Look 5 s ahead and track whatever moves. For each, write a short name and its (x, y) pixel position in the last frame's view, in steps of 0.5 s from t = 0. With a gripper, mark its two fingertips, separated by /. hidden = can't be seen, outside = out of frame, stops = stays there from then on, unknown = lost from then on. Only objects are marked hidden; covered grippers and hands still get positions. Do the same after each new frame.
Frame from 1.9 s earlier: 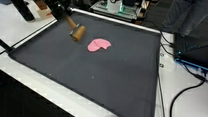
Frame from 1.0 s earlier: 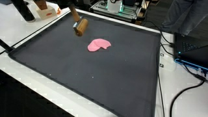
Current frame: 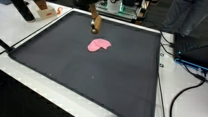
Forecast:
wooden roller: (95, 21) (95, 21) (95, 21) (104, 24) (112, 27) (115, 31) (116, 35) (115, 37) (114, 40) stops
gripper: (85, 0)/(96, 1) (85, 1)/(95, 2) (85, 2)/(96, 3) (96, 1)/(107, 4) (113, 7)/(122, 11) (120, 14)/(127, 19) (123, 21)/(130, 27) (124, 27)/(129, 33) (123, 28)/(128, 35) stops

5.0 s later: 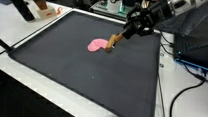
wooden roller: (113, 41) (112, 40) (109, 37) (102, 31) (96, 24) (94, 20) (93, 20) (93, 20) (95, 24) (100, 30) (101, 33)
gripper: (123, 27)/(128, 35) (121, 25)/(127, 33) (116, 17)/(124, 25) (102, 8)/(113, 14) outside/(103, 4) outside outside outside (88, 2)/(98, 4) (94, 16)/(102, 15) (97, 22)/(103, 19)

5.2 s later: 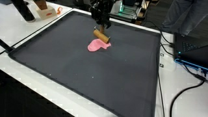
wooden roller: (102, 34) (101, 36) (100, 37) (99, 38) (98, 40) (94, 43) (93, 44) (95, 42) (96, 41) (99, 38) (101, 34)
gripper: (98, 25)/(103, 21) (97, 28)/(102, 25) (96, 28)/(100, 25) (95, 29)/(100, 26) (93, 30)/(98, 27) (89, 31)/(95, 29) (88, 32)/(94, 30) (90, 31)/(96, 28) (95, 30)/(100, 26) (96, 29)/(100, 25) (100, 24)/(103, 20)

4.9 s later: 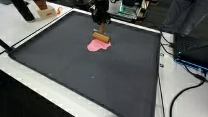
wooden roller: (101, 34) (102, 34) (99, 32) (97, 26) (97, 22) (98, 22) (95, 19) (89, 19) (81, 23) (78, 26) (78, 28)
gripper: (99, 25)/(102, 20) (99, 25)/(103, 20) (97, 21)/(101, 17) (95, 13)/(100, 9) (96, 6)/(102, 3) (96, 6)/(102, 4) (92, 1)/outside (81, 5)/outside (75, 12)/(81, 7) (72, 16)/(77, 11) (73, 19)/(77, 14)

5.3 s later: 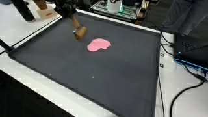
wooden roller: (78, 29) (78, 30) (78, 29) (80, 25) (86, 20) (92, 22) (98, 24) (98, 24) (101, 27) (108, 32) (112, 36)
gripper: (73, 19)/(78, 15) (73, 19)/(77, 15) (72, 19)/(77, 14) (74, 13)/(80, 7) (79, 6)/(87, 1) (88, 6)/(96, 1) (95, 9)/(103, 5) (96, 9)/(103, 5) (101, 13)/(108, 11) (112, 19)/(120, 18) (118, 25)/(125, 25)

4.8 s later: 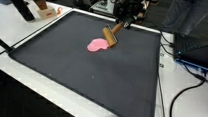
wooden roller: (111, 35) (114, 39) (113, 39) (112, 40) (111, 40) (110, 41) (108, 41) (103, 38) (97, 34) (93, 27) (91, 19)
gripper: (116, 23)/(124, 23) (120, 28)/(127, 29) (120, 30)/(127, 32) (120, 31)/(127, 34) (119, 31)/(126, 35) (117, 31)/(125, 35) (117, 33)/(125, 36) (111, 31)/(121, 34) (103, 25)/(112, 26) (95, 11)/(105, 12) outside

